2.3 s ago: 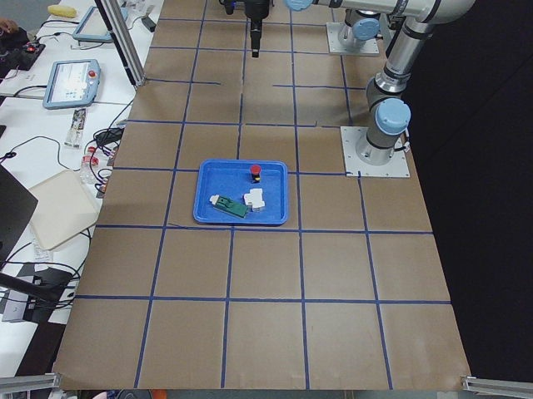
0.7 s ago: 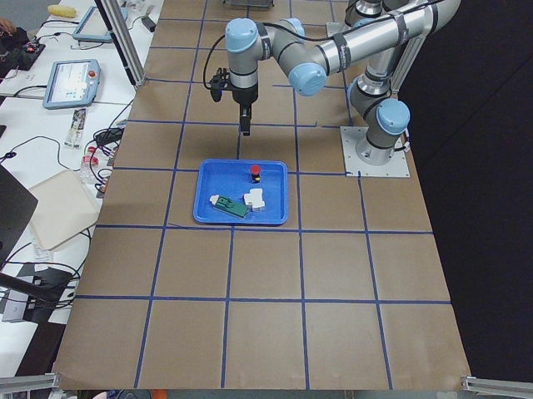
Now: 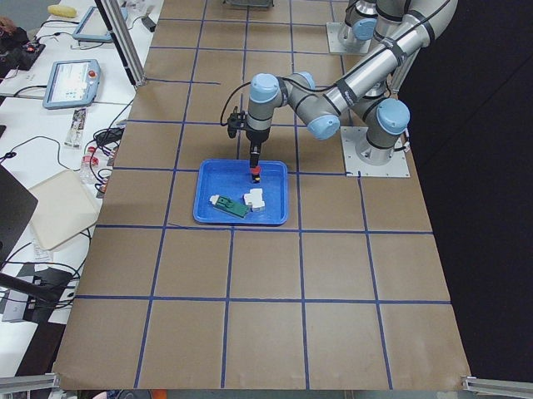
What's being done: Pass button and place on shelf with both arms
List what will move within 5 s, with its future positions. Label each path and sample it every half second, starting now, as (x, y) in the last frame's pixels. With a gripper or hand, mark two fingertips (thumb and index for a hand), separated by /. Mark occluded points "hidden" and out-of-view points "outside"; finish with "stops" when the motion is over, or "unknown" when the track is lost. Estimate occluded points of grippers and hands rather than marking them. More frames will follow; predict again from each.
robot's left gripper: (253, 167)/(255, 149) (253, 175)/(256, 156) (255, 181)/(257, 163) (254, 181)/(255, 166) (253, 177)/(254, 169) (246, 157)/(248, 148) (236, 99)/(239, 89) (235, 65)/(238, 54) (237, 37)/(240, 26) (242, 27)/(244, 16) (244, 26)/(247, 15)
robot's right gripper: outside outside outside outside outside outside outside outside outside outside outside/(236, 1)

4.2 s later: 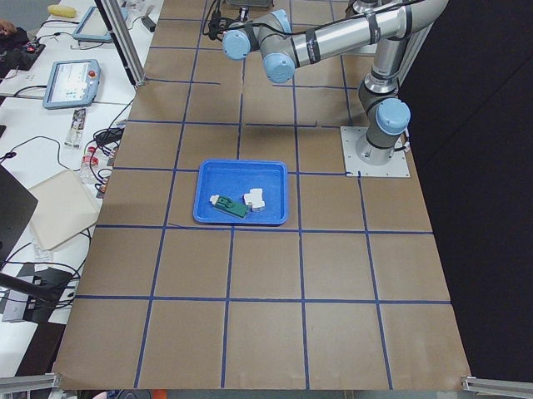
robot's left gripper: (240, 31)/(242, 19) (243, 26)/(245, 15) (244, 25)/(247, 14) (246, 22)/(248, 11) (246, 19)/(248, 8) (246, 19)/(248, 8) (246, 19)/(248, 8) (247, 19)/(248, 8) (246, 21)/(249, 7) (246, 28)/(250, 4) (250, 34)/(250, 7)
robot's right gripper: outside outside outside outside (270, 1)/outside (268, 4)/(246, 3) (263, 11)/(241, 10) (258, 18)/(243, 17) (253, 18)/(245, 18) (252, 18)/(244, 17) (239, 2)/(233, 1)

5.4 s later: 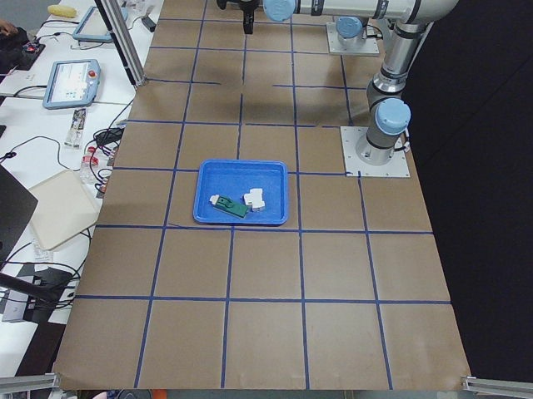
human hand on the right: outside outside (66, 143)/(79, 147) (79, 144)/(89, 147) outside outside outside outside outside outside outside
human hand on the left: (10, 32)/(17, 32) (10, 32)/(17, 32) (10, 32)/(17, 32) (10, 32)/(17, 32) (10, 32)/(17, 32) (10, 32)/(17, 32) (10, 32)/(18, 31) (11, 31)/(19, 30) (19, 28)/(27, 26) (36, 23)/(45, 20) (52, 18)/(62, 14)
robot's left gripper: (251, 33)/(253, 10) (253, 40)/(256, 21) (258, 47)/(260, 31) (266, 53)/(268, 37) (269, 53)/(271, 37) (268, 52)/(270, 36) (266, 52)/(268, 35) (267, 52)/(269, 35) (256, 53)/(259, 36) stops

